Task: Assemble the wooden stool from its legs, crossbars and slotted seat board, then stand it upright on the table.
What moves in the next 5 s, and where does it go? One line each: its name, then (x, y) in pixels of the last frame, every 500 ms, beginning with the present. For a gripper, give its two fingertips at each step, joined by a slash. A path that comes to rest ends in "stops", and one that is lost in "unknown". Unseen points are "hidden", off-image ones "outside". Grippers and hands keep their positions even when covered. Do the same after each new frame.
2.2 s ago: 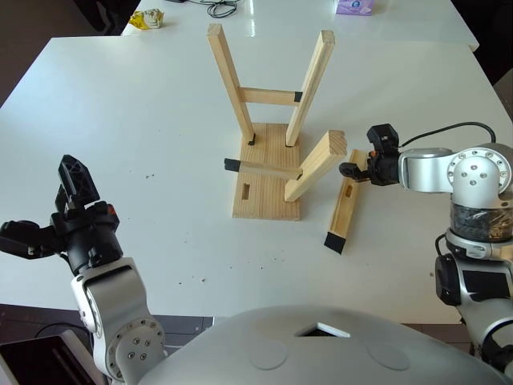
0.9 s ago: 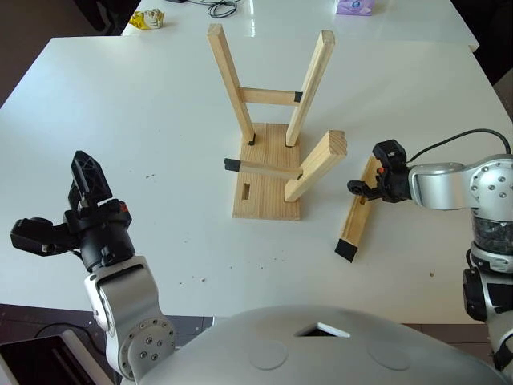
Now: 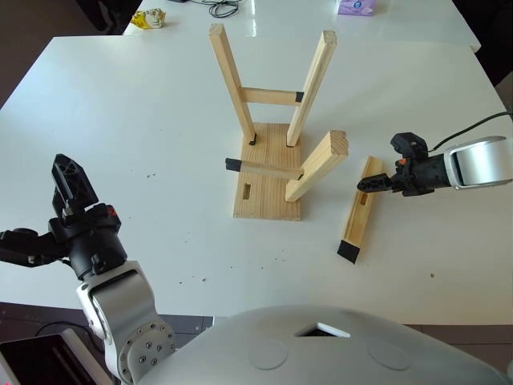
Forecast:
wooden leg with black tip: (362, 209) (359, 211) (355, 213) (355, 213) (350, 211) (353, 211) (356, 212) (357, 211) (357, 211) (358, 210) (366, 201)
left gripper: (59, 155)/(56, 184) (66, 156)/(63, 186) (74, 156)/(70, 187) (78, 150)/(73, 180) (89, 136)/(82, 167) (91, 130)/(82, 161) (91, 138)/(84, 169) (91, 137)/(83, 168) (92, 133)/(83, 164) (92, 128)/(82, 160) (92, 135)/(84, 166)
right gripper: (358, 186)/(394, 172) (357, 193)/(393, 179) (358, 203)/(393, 190) (344, 216)/(381, 203) (330, 221)/(366, 211) (339, 214)/(372, 207) (351, 209)/(383, 199) (352, 216)/(384, 205) (350, 226)/(381, 214) (349, 235)/(379, 223) (370, 217)/(398, 205)

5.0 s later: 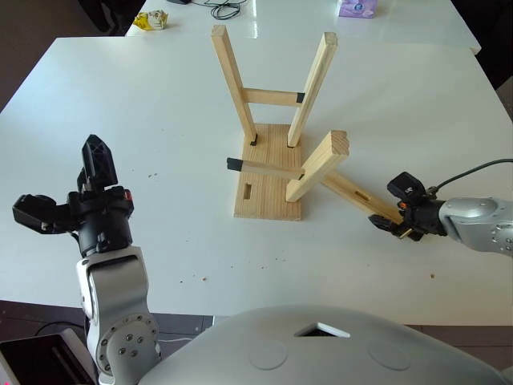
wooden leg with black tip: (366, 201) (366, 196) (372, 193) (351, 171) (418, 36) hidden (300, 6) (286, 8) (282, 18) (269, 35) (270, 40)
left gripper: (92, 135)/(84, 166) (89, 138)/(83, 168) (86, 136)/(80, 166) (76, 108)/(69, 135) (70, 39)/(59, 66) outside outside outside (228, 0)/(207, 0) (234, 0)/(215, 0) (234, 0)/(216, 0)
right gripper: (370, 217)/(398, 205) (375, 210)/(398, 193) (387, 212)/(400, 195) (361, 190)/(374, 175) (400, 69)/(420, 71) outside (289, 0)/(309, 0) (278, 19)/(298, 8) (291, 51)/(298, 13) (298, 81)/(298, 38) (302, 85)/(301, 44)

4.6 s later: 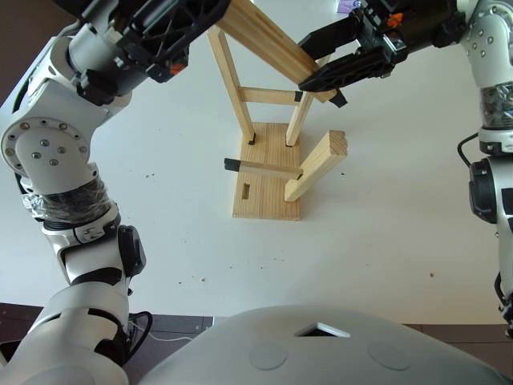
partly assembled wooden stool: (278, 144) (278, 144) (278, 144) (278, 145) (278, 146) (281, 146) (285, 148) (289, 149) (293, 149) stops
wooden leg with black tip: (266, 38) (271, 40) (239, 52) (202, 91) (178, 130) (204, 163) (210, 166) (215, 169) (220, 171) (224, 171) (226, 171)
left gripper: (236, 0)/(216, 0) (234, 0)/(216, 0) (223, 0)/(204, 0) (209, 63)/(198, 48) (204, 121)/(198, 96) (228, 156)/(220, 132) (234, 162)/(227, 137) (239, 167)/(233, 141) (245, 171)/(239, 144) (248, 173)/(243, 145) (251, 173)/(244, 146)
right gripper: (299, 87)/(298, 44) (303, 85)/(302, 44) (306, 75)/(301, 26) (368, 34)/(385, 12) (414, 0)/(450, 0) (404, 0)/(440, 0) (400, 0)/(437, 0) (397, 0)/(435, 0) (392, 0)/(431, 0) (387, 0)/(427, 0) (384, 0)/(422, 0)

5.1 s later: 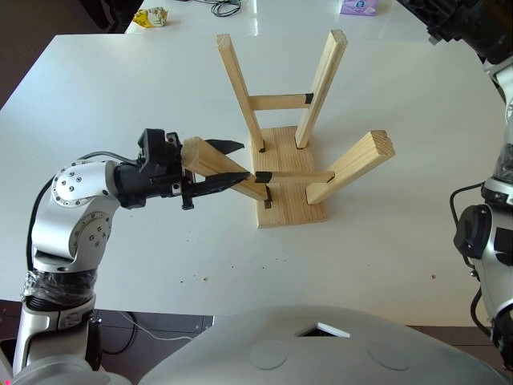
partly assembled wooden stool: (297, 148) (297, 148) (297, 148) (290, 150) (285, 151) (283, 150) (286, 149) (287, 140) (287, 132) (288, 127) (290, 125)
wooden leg with black tip: (226, 171) (223, 173) (216, 170) (213, 169) (213, 169) (215, 165) (218, 162) (229, 159) (240, 155) (247, 153) (252, 150)
left gripper: (251, 173)/(244, 146) (248, 179)/(243, 150) (236, 174)/(233, 148) (235, 176)/(235, 150) (233, 180)/(236, 154) (234, 177)/(239, 152) (239, 175)/(244, 150) (252, 167)/(252, 144) (265, 160)/(259, 137) (271, 156)/(264, 134) (277, 153)/(270, 131)
right gripper: (383, 0)/(421, 0) (383, 0)/(421, 0) (397, 0)/(437, 0) (401, 3)/(442, 1) (389, 20)/(428, 7) (372, 31)/(412, 18) (353, 42)/(393, 28) (369, 65)/(396, 58) (395, 49)/(413, 47) (397, 18)/(415, 18) (357, 63)/(370, 62)

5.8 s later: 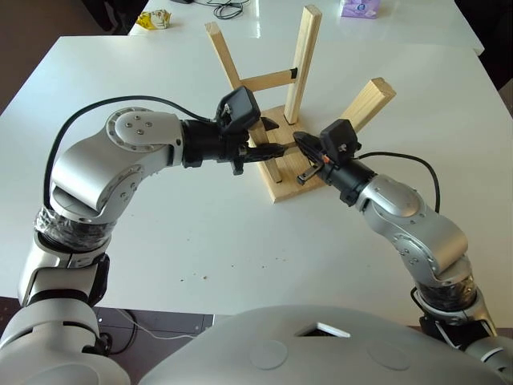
partly assembled wooden stool: (293, 121) (291, 121) (290, 124) (289, 126) (287, 125) (285, 126) (284, 133) stops
wooden leg with black tip: (261, 144) (259, 144) (252, 148) (252, 154) (251, 157) (247, 157) (233, 159) (232, 156) (231, 154) stops
left gripper: (286, 149)/(279, 126) (284, 148)/(277, 125) (278, 153)/(271, 130) (278, 159)/(271, 136) (278, 161)/(270, 138) (273, 162)/(265, 140) (255, 176)/(246, 140) (256, 113)/(245, 91) (256, 50)/(244, 42) (251, 21)/(240, 23) (230, 12)/(221, 13)
right gripper: (294, 136)/(298, 132) outside (345, 103)/(350, 99) (363, 88)/(368, 85) (363, 86)/(367, 83) (342, 99)/(346, 95) (332, 117)/(336, 113) (329, 82)/(334, 78) (327, 47)/(332, 42) (315, 41)/(320, 35) (306, 38)/(311, 33)

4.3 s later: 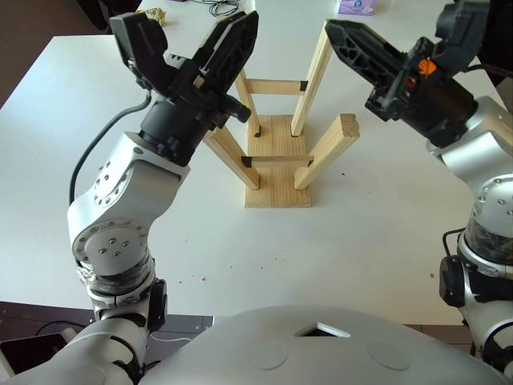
partly assembled wooden stool: (281, 134) (281, 134) (281, 134) (281, 134) (281, 134) (281, 134) (281, 135) (281, 141) (283, 145) (284, 147) (283, 151)
wooden leg with black tip: (231, 152) (231, 152) (231, 152) (231, 152) (231, 152) (231, 152) (230, 152) (222, 147) (211, 132) stops
left gripper: (256, 12)/(243, 13) (240, 24)/(231, 27) (223, 8)/(213, 9) (235, 52)/(228, 54) (243, 102)/(237, 102) (251, 151)/(247, 150) (253, 187)/(250, 184) (255, 191)/(252, 188) (236, 175)/(233, 172) (235, 189)/(231, 187) (250, 193)/(246, 191)
right gripper: (325, 26)/(330, 21) (305, 49)/(310, 44) (309, 30)/(314, 25) (318, 46)/(322, 41) (326, 77)/(330, 72) (335, 108)/(338, 103) (313, 128)/(316, 124) (297, 168)/(300, 165) (297, 185)/(300, 182) (330, 160)/(332, 157) (347, 135)/(349, 132)

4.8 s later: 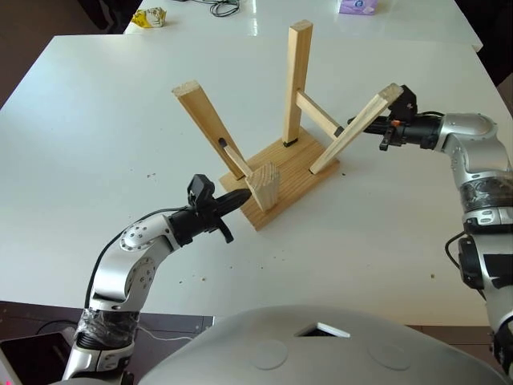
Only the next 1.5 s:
partly assembled wooden stool: (284, 147) (283, 157) (281, 166) (281, 174)
wooden leg with black tip: (209, 130) (213, 129) (217, 128) (220, 128)
right gripper: (347, 123)/(350, 120) (346, 153)/(348, 150) (344, 183)/(346, 180) (343, 208)/(345, 204)

